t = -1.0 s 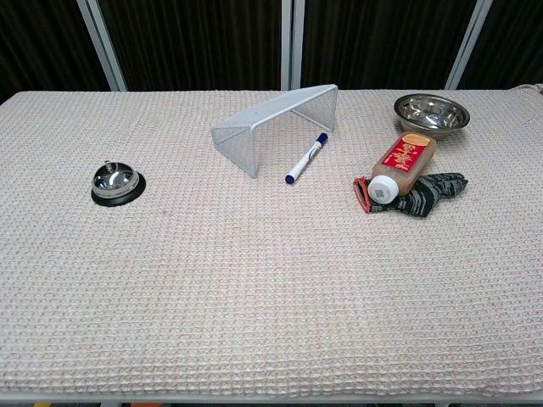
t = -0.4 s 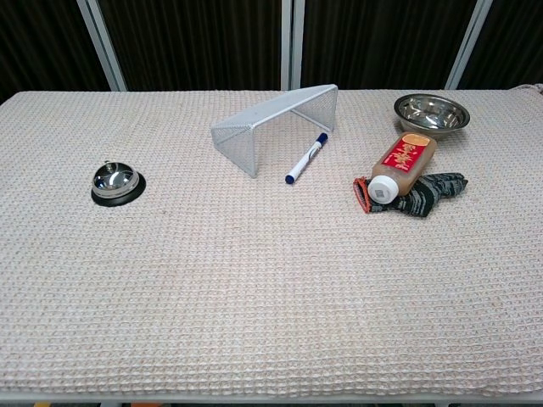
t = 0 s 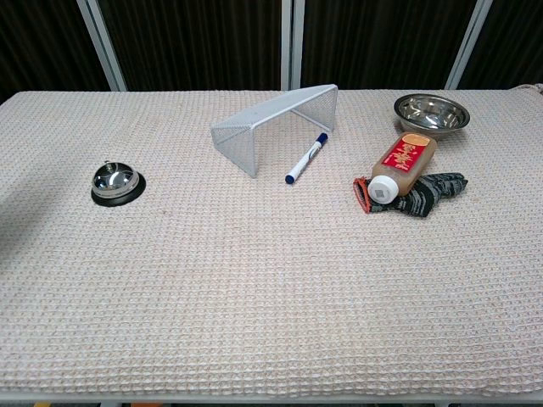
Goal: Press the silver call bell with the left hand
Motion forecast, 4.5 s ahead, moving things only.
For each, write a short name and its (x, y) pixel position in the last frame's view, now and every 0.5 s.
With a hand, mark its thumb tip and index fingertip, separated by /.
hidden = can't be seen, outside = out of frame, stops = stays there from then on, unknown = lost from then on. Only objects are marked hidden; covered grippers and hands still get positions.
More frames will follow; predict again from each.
left robot hand: outside (109, 224)/(116, 146) (150, 200)/(147, 141) (154, 207)/(150, 162) (153, 200)/(150, 154) (151, 195)/(148, 148) (150, 208)/(148, 162) (151, 193)/(149, 145) (149, 182)/(147, 135) outside

